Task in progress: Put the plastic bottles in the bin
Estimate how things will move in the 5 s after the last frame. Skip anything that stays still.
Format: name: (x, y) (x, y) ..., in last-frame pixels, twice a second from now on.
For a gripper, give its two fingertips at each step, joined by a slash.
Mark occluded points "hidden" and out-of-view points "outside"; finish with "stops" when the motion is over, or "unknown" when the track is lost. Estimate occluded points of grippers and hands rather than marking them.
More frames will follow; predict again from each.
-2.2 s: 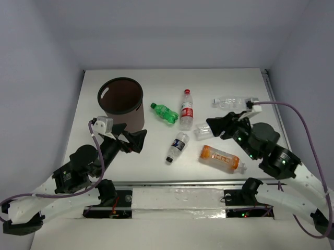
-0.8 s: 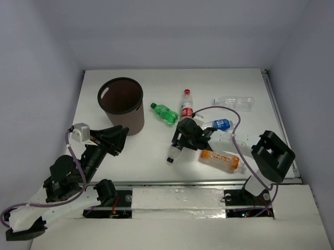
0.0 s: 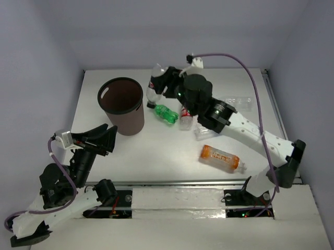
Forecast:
black-label bottle with black cap: (155, 85) (122, 74) (115, 102) hidden hidden hidden hidden hidden hidden hidden hidden
red-label bottle with red cap: (187, 110) (187, 110) (187, 110) (187, 110) (187, 110) (187, 110) (187, 109) (188, 108) (190, 90) (167, 79) (135, 78)
left gripper: (107, 124)/(117, 127) (108, 124)/(116, 125) (121, 122)/(124, 123) (159, 107)/(173, 110) (180, 85)/(207, 92) (185, 81)/(209, 89) (183, 82)/(204, 90) (183, 85)/(201, 91) (179, 65)/(200, 70) (151, 59)/(176, 59) (116, 66)/(144, 61)
right gripper: (157, 93)/(152, 78) (129, 79)/(120, 64) (147, 85)/(136, 69) (211, 109)/(208, 95) (241, 122)/(239, 117) (232, 129)/(230, 123) (229, 130)/(226, 124) (227, 130)/(225, 124) (226, 130)/(224, 124) (225, 134)/(221, 125) (223, 139)/(218, 126)

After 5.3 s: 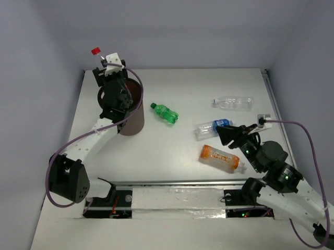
red-label bottle with red cap: (115, 77) (119, 87) (121, 97) (120, 100) stops
green bottle: (165, 113) (165, 113) (165, 113) (165, 113) (169, 115) (152, 101) (125, 86) (122, 98) (120, 107) stops
left gripper: (95, 70)/(124, 61) (97, 79)/(116, 74) (98, 88)/(104, 88) (99, 109)/(108, 110) (100, 113)/(109, 114) (100, 115)/(109, 115) (99, 115)/(108, 116) (104, 115)/(111, 116) (136, 118)/(140, 121) (195, 129)/(200, 138) (212, 136)/(215, 153)
right gripper: (221, 142)/(216, 127) (198, 129)/(192, 117) (172, 115)/(167, 107) (162, 115)/(157, 98) (167, 119)/(163, 102) (152, 109)/(148, 94) (129, 99)/(123, 87) (131, 91)/(126, 81) (177, 83)/(175, 79) (251, 94)/(253, 90) (255, 102)/(258, 98)

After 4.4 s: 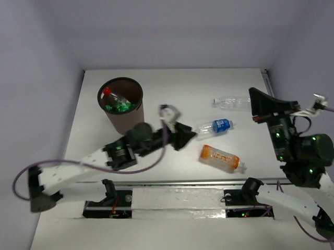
orange-label bottle: (222, 159) hidden hidden hidden hidden (118, 75) (116, 75) (121, 78) (126, 81) (122, 87) (120, 89)
left gripper: (191, 128)/(196, 134) (207, 134)/(211, 149) (223, 141)/(225, 165) (225, 139)/(226, 166) (176, 109)/(186, 123) (127, 79)/(147, 80) (100, 66)/(122, 61) (97, 72)/(117, 65) (99, 74)/(110, 69) (100, 80)/(102, 79) (110, 104)/(113, 105)
right gripper: (250, 92)/(252, 87) (254, 100)/(257, 96) (258, 108)/(262, 105) (259, 113)/(264, 110) (250, 111)/(255, 109) (242, 110)/(247, 108) (233, 111)/(238, 108) (226, 112)/(231, 109) (219, 114)/(224, 111) (218, 115)/(221, 112) (212, 128)/(211, 121)

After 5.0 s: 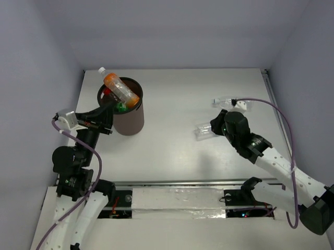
orange-label bottle: (120, 89) (120, 89) (120, 89) (120, 89) (120, 89) (120, 89) (120, 89) (119, 90) (116, 95) (118, 97) (119, 97)
blue-label bottle: (213, 129) (213, 129) (212, 127) (212, 125) (210, 123) (195, 126) (165, 72) (135, 68) (129, 85) (121, 91) (115, 96)
left gripper: (110, 104)/(113, 105) (112, 127)/(121, 133) (114, 130)/(122, 135) (117, 132)/(124, 137) (116, 131)/(123, 137) (113, 130)/(120, 134) (103, 126)/(109, 129) (99, 121)/(106, 122) (99, 120)/(106, 122) (98, 120)/(105, 121) (95, 120)/(102, 121)
right gripper: (212, 128)/(211, 121) (222, 132)/(212, 122) (224, 133)/(213, 117) (225, 133)/(213, 113) (222, 127)/(209, 111) (203, 128)/(190, 118) (170, 83)/(160, 77) (140, 81)/(129, 79) (135, 100)/(123, 100) (129, 100)/(110, 105) (129, 101)/(106, 109)

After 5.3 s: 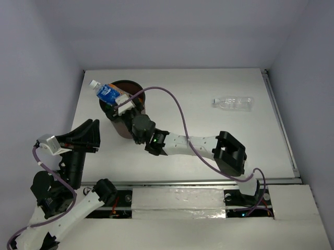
clear unlabelled bottle: (234, 103) (234, 103) (234, 103) (234, 103) (234, 103) (234, 102) (226, 96) (192, 71) (158, 50) (137, 63) (130, 82)
left gripper: (92, 119)/(99, 120) (92, 119)/(99, 120) (99, 120)/(104, 122) (106, 122)/(108, 123) (107, 122)/(110, 124) (107, 122)/(110, 124) (107, 121)/(111, 122) (109, 114)/(113, 115) (110, 106)/(114, 106) (101, 93)/(112, 92) (84, 86)/(106, 87)
right gripper: (131, 102)/(109, 111) (151, 100)/(137, 106) (202, 101)/(193, 97) (244, 104)/(234, 90) (248, 108)/(235, 88) (245, 106)/(234, 91) (234, 97)/(223, 88) (199, 68)/(186, 65) (163, 45)/(149, 46) (142, 63)/(129, 65) (136, 83)/(126, 92)

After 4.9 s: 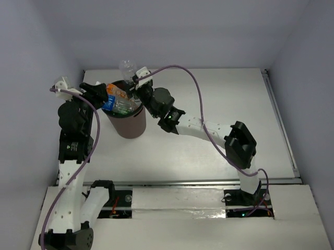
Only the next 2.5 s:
left gripper: (83, 83)/(105, 84) (87, 89)/(106, 87) (90, 89)/(105, 85) (91, 90)/(108, 87) (96, 97)/(117, 96) (105, 106)/(126, 109)
right gripper: (137, 82)/(127, 91) (136, 85)/(124, 96) (136, 86)/(122, 97) (146, 82)/(129, 92) (190, 87)/(181, 99) (253, 103)/(257, 103)

